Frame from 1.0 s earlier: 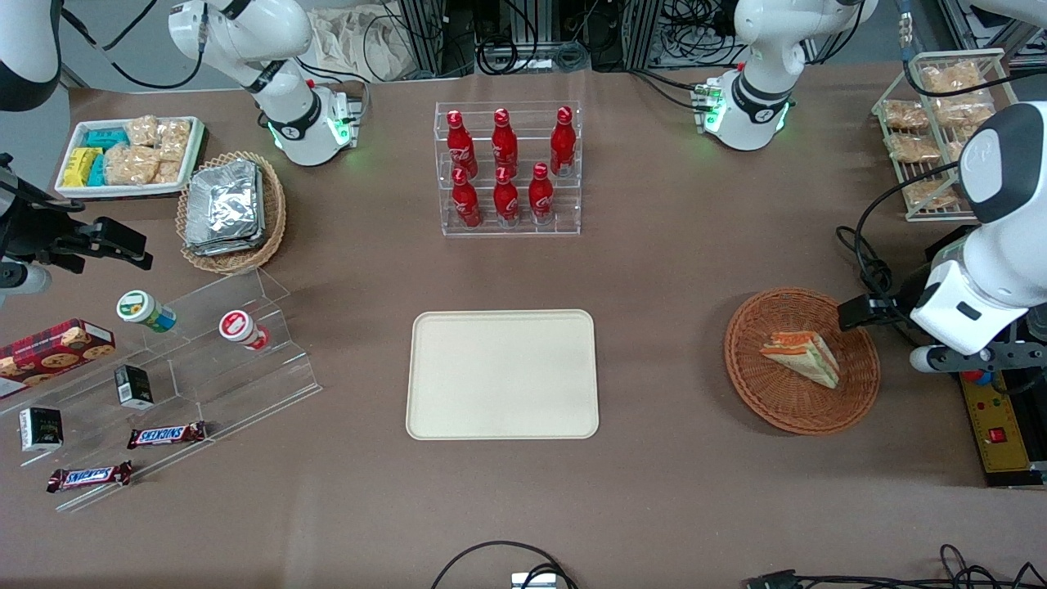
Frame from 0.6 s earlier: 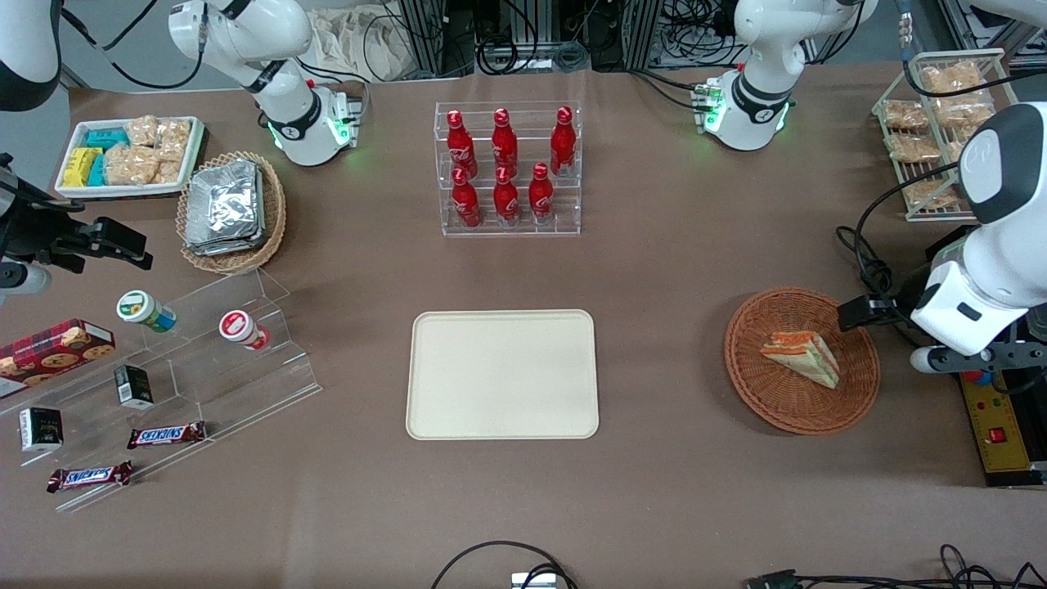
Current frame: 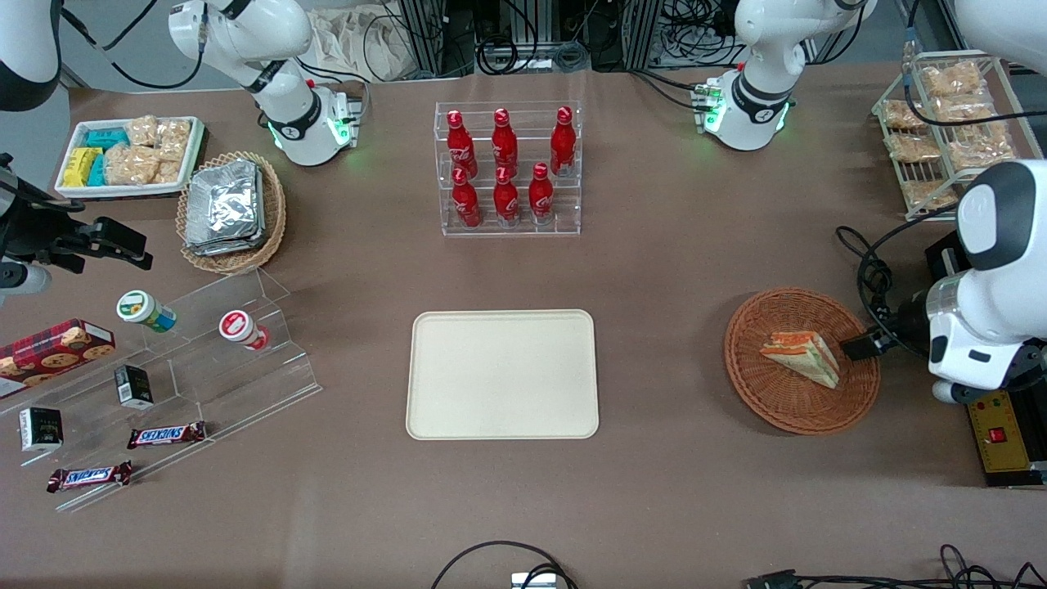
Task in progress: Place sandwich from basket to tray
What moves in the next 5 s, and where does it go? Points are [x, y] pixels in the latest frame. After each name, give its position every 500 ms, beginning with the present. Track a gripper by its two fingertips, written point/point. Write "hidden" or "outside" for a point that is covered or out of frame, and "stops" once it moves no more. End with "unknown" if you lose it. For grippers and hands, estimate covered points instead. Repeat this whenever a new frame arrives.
triangular sandwich: [802, 357] [802, 357] [802, 357] [802, 357] [815, 358] [797, 361] [706, 362] [594, 363] [565, 366] stops
gripper: [845, 349]/[891, 322] [814, 377]/[837, 337] [797, 368]/[815, 329] [796, 365]/[813, 329] [812, 355]/[820, 342] [822, 353]/[829, 347] [661, 323]/[670, 321] [576, 335]/[584, 334] [565, 344]/[572, 345] [557, 350]/[587, 354] [579, 334]/[631, 339]

